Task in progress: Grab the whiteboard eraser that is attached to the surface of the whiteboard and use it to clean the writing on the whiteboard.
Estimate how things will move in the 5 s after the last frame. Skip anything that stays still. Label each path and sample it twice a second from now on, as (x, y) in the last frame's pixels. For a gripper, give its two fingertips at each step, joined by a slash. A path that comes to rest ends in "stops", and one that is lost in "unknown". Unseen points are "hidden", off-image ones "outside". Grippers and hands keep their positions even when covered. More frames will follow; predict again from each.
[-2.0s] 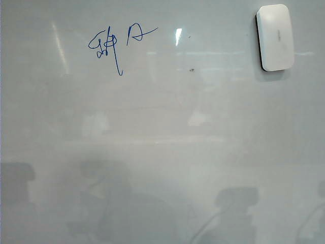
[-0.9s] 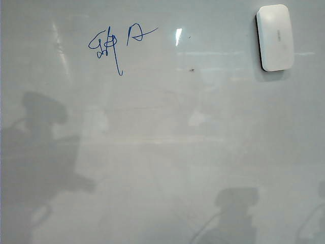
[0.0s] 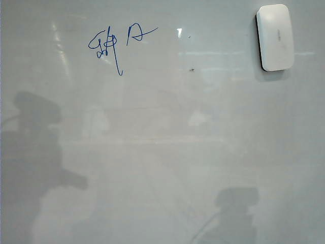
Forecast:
white whiteboard eraser: (275, 38) (275, 38) (275, 38) (275, 38) (275, 38) (275, 38) (275, 38) (275, 38) (275, 38) (270, 40) (251, 44)
robot's right gripper: outside outside outside outside (287, 9)/(307, 9) (272, 40)/(302, 37) (261, 41)/(295, 36) (267, 45)/(301, 36) (261, 41)/(294, 32) (257, 45)/(288, 36) (242, 51)/(267, 43)

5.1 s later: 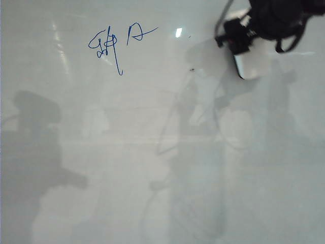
white whiteboard eraser: (248, 44) (176, 15) (137, 12) (128, 28) (113, 54) (111, 59) (107, 21) (102, 66) (121, 42) (195, 18) (266, 3)
robot's right gripper: (236, 48)/(261, 38) (166, 18)/outside (128, 18)/outside (127, 36)/(137, 14) (109, 69)/(118, 47) (116, 78)/(121, 54) (107, 22)/outside (102, 86)/(105, 63) (116, 84)/(121, 62) outside outside

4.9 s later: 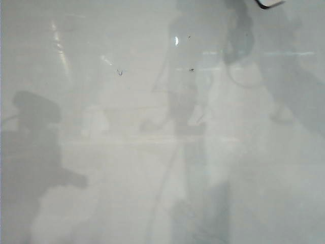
white whiteboard eraser: (261, 0) (281, 10) (289, 26) (284, 36) (279, 40) (278, 38) (286, 37) stops
robot's right gripper: outside (267, 2)/outside (282, 25)/(310, 21) (272, 37)/(299, 33) (268, 39)/(294, 34) (263, 38)/(291, 31) (276, 37)/(305, 30) (273, 32)/(312, 24) (275, 29)/(314, 20) (303, 19)/outside outside

